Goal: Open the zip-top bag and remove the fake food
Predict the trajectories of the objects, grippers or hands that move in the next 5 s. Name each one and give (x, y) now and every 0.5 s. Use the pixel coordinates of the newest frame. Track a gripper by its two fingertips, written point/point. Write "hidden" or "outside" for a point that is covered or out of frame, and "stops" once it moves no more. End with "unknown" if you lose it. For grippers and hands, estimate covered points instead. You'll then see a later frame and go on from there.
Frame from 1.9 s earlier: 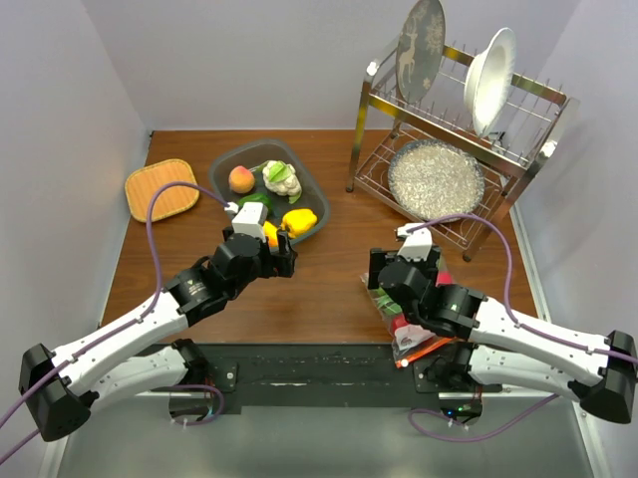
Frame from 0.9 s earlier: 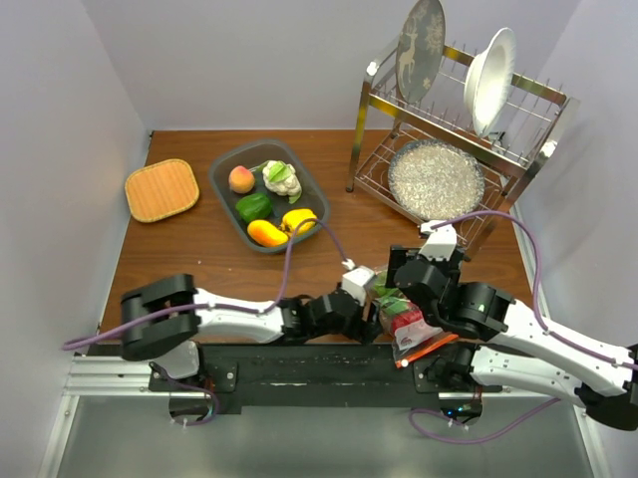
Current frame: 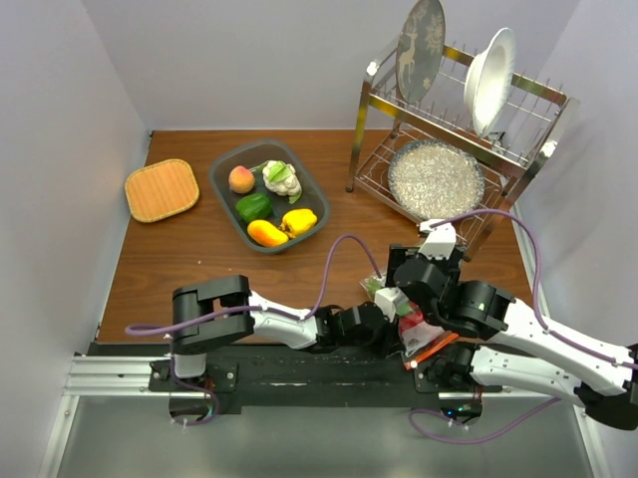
clear zip-top bag with orange zipper: (413, 311) (411, 304) (408, 298) (408, 297) (405, 296) (345, 288) (323, 286) (314, 279) (300, 270) (293, 263) (292, 270)
orange toy peach: hidden hidden (428, 325) (428, 325) (422, 324) (346, 325) (348, 311) (358, 280) hidden hidden hidden
red toy bell pepper: (411, 320) (397, 311) (386, 297) (384, 295) (380, 293) (335, 290) (329, 286) (337, 266) (317, 258) (308, 259) (306, 263)
pink toy dragon fruit: hidden hidden hidden hidden hidden (358, 298) (331, 297) (330, 289) (318, 283) (310, 277) (311, 285)
green toy grapes: (389, 293) (394, 281) (393, 265) (393, 263) (389, 260) (341, 252) (303, 260) (288, 289) (273, 277) (272, 268) (270, 274)
robot's left gripper: (403, 346)/(403, 346) (350, 300)/(350, 300) (325, 292)/(335, 293) (348, 308)/(356, 311) (355, 305)/(355, 305) (310, 271)/(310, 271) (317, 265)/(317, 265) (312, 249)/(312, 249) (310, 235)/(310, 235) (304, 240)/(304, 240) (302, 240)/(302, 240)
robot's right gripper: (393, 261)/(432, 261) (380, 268)/(418, 263) (383, 277)/(420, 274) (393, 280)/(430, 281) (390, 282)/(426, 280) (355, 266)/(388, 258) (301, 259)/(328, 247) (351, 249)/(376, 239) (335, 264)/(349, 249) (302, 263)/(312, 249) (303, 249)/(307, 243)

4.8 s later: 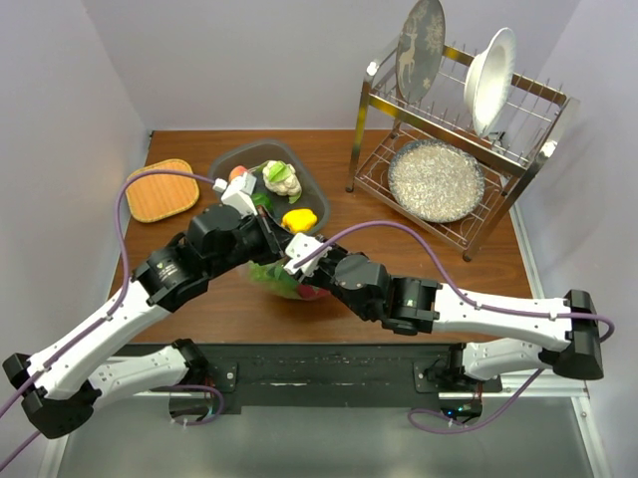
clear zip-top bag with orange zipper: (293, 268) (291, 273) (298, 278) (301, 284) (305, 286) (309, 287) (306, 289) (302, 290) (301, 289) (294, 277) (289, 267)
orange toy peach: hidden hidden hidden hidden hidden (348, 302) (347, 296) (346, 291) (345, 290) (332, 286) (320, 282)
red toy bell pepper: (307, 262) (304, 266) (311, 274) (317, 281) (318, 283) (317, 284) (314, 283) (312, 283) (309, 281) (295, 268) (283, 258)
pink toy dragon fruit: (311, 284) (310, 288) (311, 293) (311, 296) (313, 299) (315, 301) (314, 302) (312, 303) (311, 303) (301, 296) (293, 288)
green toy apple: hidden hidden hidden hidden hidden hidden (287, 301) (287, 301) (285, 301) (274, 292) (266, 282)
green toy grapes: (271, 274) (267, 274) (270, 281) (271, 286) (273, 287) (276, 287) (272, 292) (267, 296) (266, 296) (262, 283) (259, 270)
robot's left gripper: (303, 240)/(303, 240) (297, 238)/(305, 236) (276, 224)/(291, 232) (305, 227)/(311, 239) (309, 253)/(310, 256) (312, 260)/(313, 266) (310, 268)/(310, 268) (308, 267)/(308, 267) (306, 264)/(306, 264) (292, 246)/(292, 246) (266, 229)/(266, 229)
robot's right gripper: (303, 251)/(311, 240) (306, 250)/(306, 250) (318, 265)/(318, 265) (322, 269)/(322, 269) (318, 268)/(318, 268) (318, 273)/(318, 273) (312, 275)/(319, 261) (308, 268)/(313, 254) (305, 264)/(306, 262) (319, 269)/(320, 267) (332, 279)/(334, 277)

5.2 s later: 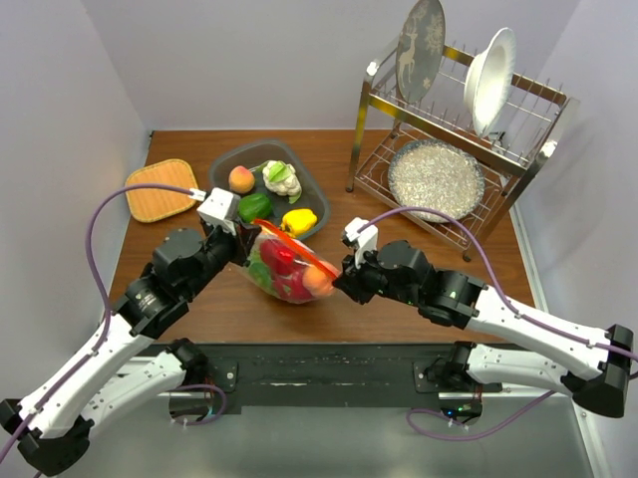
clear zip-top bag with orange zipper: (288, 265) (282, 262) (275, 259) (273, 259) (271, 259) (270, 259) (272, 259) (275, 259) (280, 259) (318, 258) (331, 268)
orange toy peach: (318, 280) (308, 273) (302, 261) (303, 251) (302, 249) (301, 247) (304, 248) (305, 254) (306, 260) (341, 265) (343, 282)
red toy bell pepper: (280, 256) (268, 252) (264, 249) (267, 247) (268, 247) (269, 247) (270, 247) (270, 248) (273, 249) (303, 251) (316, 262)
pink toy dragon fruit: (292, 286) (282, 282) (274, 274) (277, 271) (277, 270) (277, 270) (277, 270) (277, 271) (276, 274) (326, 269) (346, 268)
green toy apple: (265, 280) (256, 278) (249, 276) (250, 278) (250, 279) (250, 279) (250, 279) (250, 279) (252, 277) (305, 262) (345, 253)
green toy grapes: (258, 268) (249, 268) (243, 272) (238, 278) (237, 279) (237, 279) (237, 279) (238, 278) (244, 274) (286, 259) (310, 256)
robot's left gripper: (258, 225)/(258, 225) (244, 225)/(244, 225) (253, 227)/(253, 227) (256, 228)/(256, 228) (257, 229)/(257, 229) (260, 229)/(260, 229) (260, 230)/(260, 230) (260, 230)/(260, 230) (263, 230)/(263, 230) (271, 226)/(280, 231) (281, 241)/(289, 248)
robot's right gripper: (335, 281)/(337, 279) (338, 294)/(344, 287) (321, 259)/(336, 246) (308, 241)/(323, 227) (301, 234)/(317, 219) (297, 242)/(310, 227) (303, 231)/(318, 216) (299, 237)/(311, 222) (305, 235)/(305, 235) (340, 232)/(340, 232) (332, 238)/(332, 238)

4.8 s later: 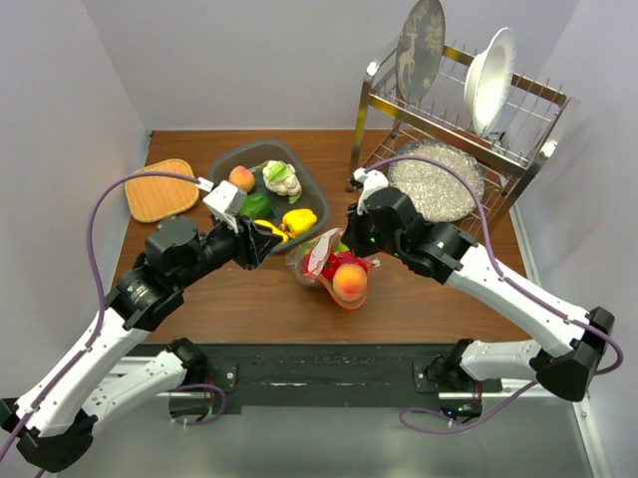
clear zip-top bag with orange zipper: (333, 267) (328, 269) (328, 271) (327, 272) (328, 274) (329, 276) (331, 278) (348, 279) (377, 271) (381, 263) (363, 266)
orange toy peach: (350, 282) (328, 284) (326, 285) (323, 286) (323, 289) (327, 294) (329, 296) (315, 251) (295, 210) (285, 206) (279, 206)
red toy bell pepper: (318, 262) (312, 261) (313, 263) (315, 264) (316, 266) (317, 269) (321, 272) (338, 274) (368, 263) (369, 249) (347, 251)
pink toy dragon fruit: (349, 267) (341, 272) (341, 273) (340, 274) (340, 277) (342, 282) (344, 288) (362, 287) (389, 279) (390, 272) (378, 272)
green toy apple: (342, 251) (352, 256) (351, 257) (351, 258) (351, 260) (352, 265) (351, 269) (367, 264) (400, 263) hidden hidden
green toy grapes: (307, 259) (315, 250) hidden hidden hidden hidden (329, 262) (335, 266) (339, 269) hidden hidden
robot's left gripper: (274, 231)/(282, 236) (306, 272)/(314, 281) (307, 278)/(320, 285) (308, 280)/(334, 291) (308, 284)/(336, 293) (313, 291)/(336, 300) (315, 286)/(336, 299) (308, 249)/(330, 261) (275, 205)/(298, 203) (274, 202)/(296, 199) (261, 195)/(291, 192)
robot's right gripper: (343, 239)/(343, 239) (322, 237)/(322, 237) (315, 240)/(315, 240) (312, 243)/(312, 243) (313, 251)/(313, 251) (326, 251)/(326, 251) (338, 252)/(338, 252) (368, 248)/(368, 248) (397, 239)/(397, 239) (396, 227)/(396, 227) (356, 243)/(356, 243)

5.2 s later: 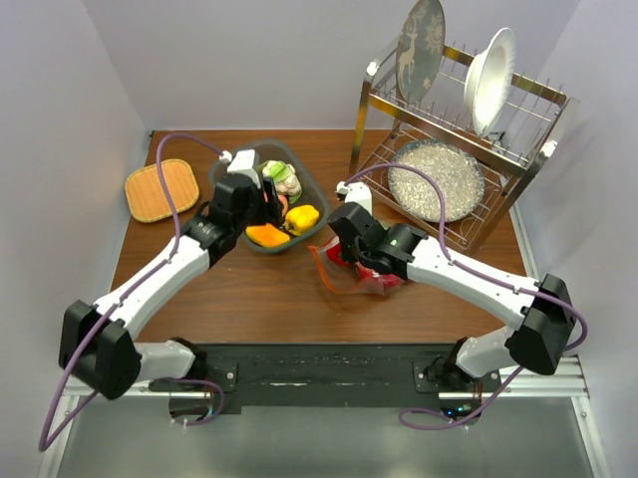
clear zip-top bag with orange zipper: (360, 266) (360, 263) (363, 263) (364, 264) (364, 264) (365, 263) (370, 259) stops
red toy bell pepper: (342, 251) (341, 248) (341, 248) (343, 245) (345, 244) (343, 246) (337, 257) (325, 244) (275, 189) (252, 155) (251, 164)
robot's left gripper: (261, 207)/(282, 206) (310, 271)/(319, 273) (328, 265)/(335, 267) (328, 254)/(338, 255) (333, 249)/(338, 249) (338, 255)/(338, 255) (329, 265)/(329, 265) (316, 255)/(316, 255) (271, 202)/(271, 202) (249, 162)/(249, 162) (248, 167)/(262, 163)
robot's right gripper: (349, 244)/(349, 244) (343, 240)/(343, 240) (337, 242)/(337, 242) (340, 243)/(340, 243) (341, 244)/(341, 244) (344, 242)/(344, 242) (350, 235)/(350, 235) (354, 229)/(354, 229) (355, 229)/(355, 229) (359, 232)/(359, 232) (362, 236)/(362, 236)

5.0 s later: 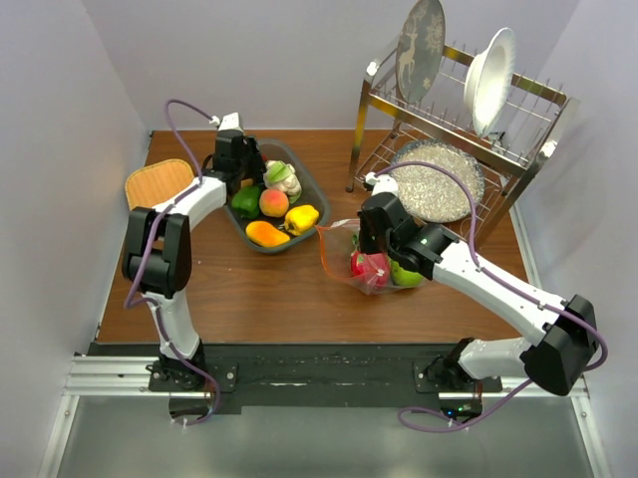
clear zip-top bag with orange zipper: (371, 256) (371, 256) (370, 258) (371, 258) (376, 259) (381, 260) (381, 261) (370, 270) (361, 277) (357, 270) (357, 267)
pink toy dragon fruit: (370, 267) (370, 267) (370, 269) (369, 269) (370, 269) (372, 272) (364, 276) (349, 286) (342, 294) (341, 285) (340, 285)
green toy apple: (407, 272) (407, 272) (405, 273) (404, 273) (404, 274) (405, 276) (405, 277) (395, 284) (390, 288) (387, 282) hidden
green toy grapes: (372, 243) (372, 243) hidden hidden hidden (386, 242) (384, 244) (373, 254) (369, 262) (366, 255) (367, 252)
robot's left gripper: (247, 167)/(263, 163) (245, 178)/(260, 175) (319, 247)/(320, 247) (339, 263)/(345, 264) (340, 264)/(358, 267) (348, 258)/(374, 261) (352, 257)/(380, 261) (338, 274)/(364, 279) (329, 282)/(354, 281) (324, 270)/(349, 268) (322, 269)/(347, 269)
robot's right gripper: (362, 236)/(362, 236) (361, 237)/(361, 237) (352, 242)/(352, 242) (356, 240)/(364, 240) (390, 254)/(400, 254) (390, 256)/(396, 257) (382, 257)/(393, 258) (371, 259)/(388, 259) (368, 280)/(383, 281) (372, 291)/(388, 293) (383, 279)/(400, 282)

